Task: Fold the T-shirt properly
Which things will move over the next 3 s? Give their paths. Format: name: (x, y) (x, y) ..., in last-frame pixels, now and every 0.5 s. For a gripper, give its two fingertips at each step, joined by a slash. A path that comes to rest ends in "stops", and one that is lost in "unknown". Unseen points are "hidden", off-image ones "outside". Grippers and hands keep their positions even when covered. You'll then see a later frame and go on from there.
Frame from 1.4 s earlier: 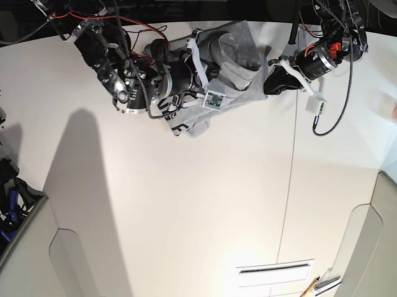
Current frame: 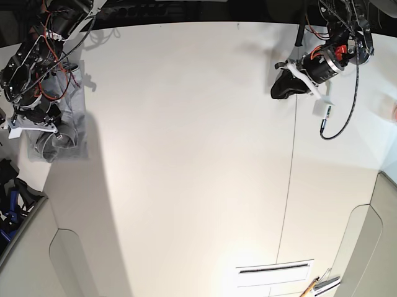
robot's left gripper: (271, 95)/(270, 94) (271, 95)/(271, 95) (282, 104)/(281, 104) (313, 49)/(312, 48) outside outside outside
robot's right gripper: (50, 109)/(49, 109) (34, 128)/(34, 128) (34, 156)/(34, 156) (66, 53)/(66, 53) outside outside outside

